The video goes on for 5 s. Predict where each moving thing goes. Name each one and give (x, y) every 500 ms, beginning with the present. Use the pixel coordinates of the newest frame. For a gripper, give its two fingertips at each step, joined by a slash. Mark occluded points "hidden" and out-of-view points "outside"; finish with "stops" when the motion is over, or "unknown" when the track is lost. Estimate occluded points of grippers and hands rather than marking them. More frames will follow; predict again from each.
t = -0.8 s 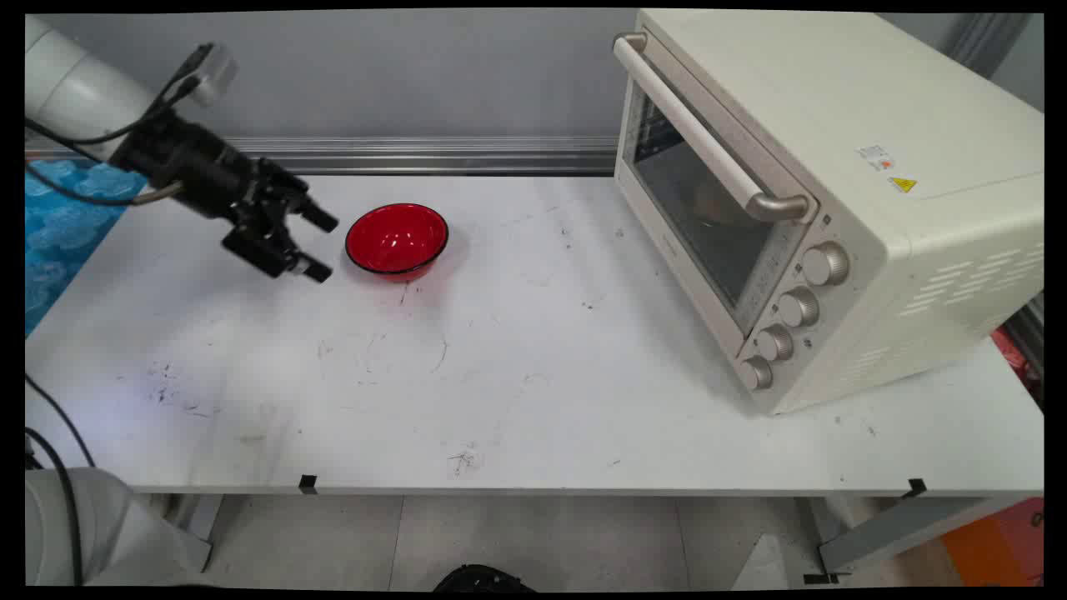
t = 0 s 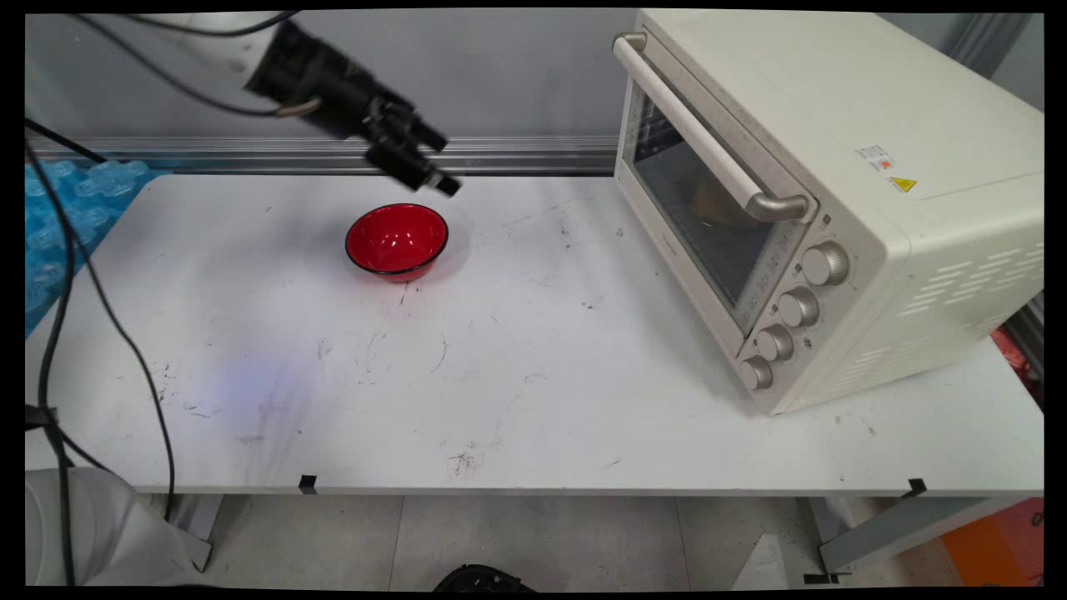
glass oven door with handle: (700, 183) (700, 183) (700, 183) (700, 183) (700, 183) (700, 183) (700, 183) (698, 184) (695, 186) (689, 188) (676, 194)
black two-finger gripper: (455, 188)/(443, 145) (545, 127)/(523, 86) (612, 89)/(585, 47) (669, 64)/(640, 25) (698, 59)/(669, 24) (701, 61)/(683, 38) (705, 77)/(691, 58) (702, 91)/(690, 74) (696, 105)/(685, 87) (683, 119)/(674, 102) (657, 135)/(649, 119)

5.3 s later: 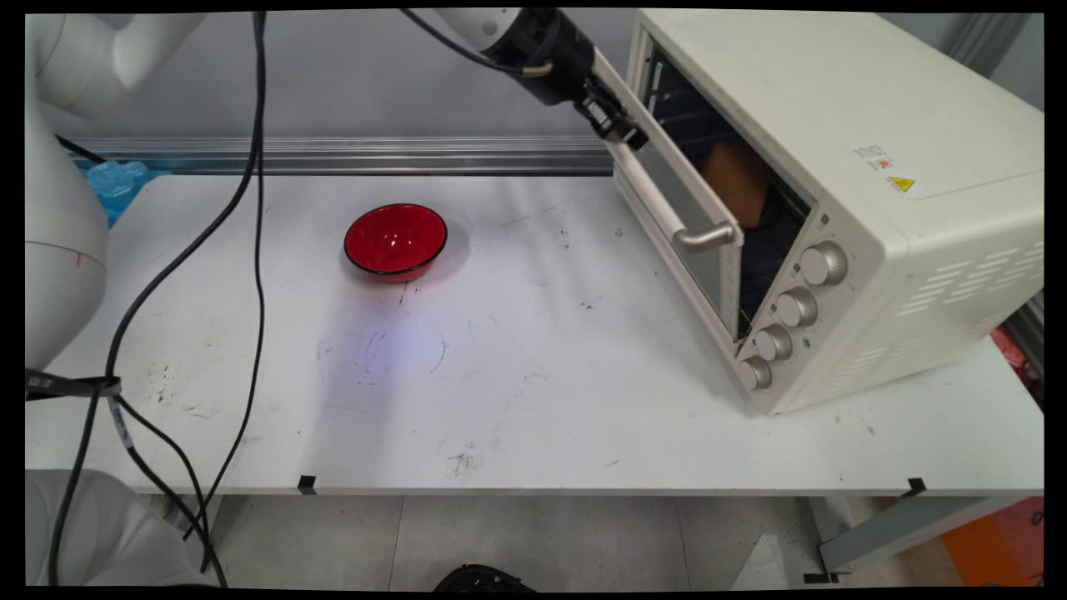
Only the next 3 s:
glass oven door with handle: (669, 197) (648, 206) (632, 215) (621, 224) (612, 232) (607, 239) (603, 245)
black two-finger gripper: (644, 143)/(635, 128) (610, 166)/(605, 151) (582, 179)/(576, 164) (564, 192)/(557, 178) (552, 207)/(545, 194) (544, 222)/(539, 209) (537, 235)/(533, 222)

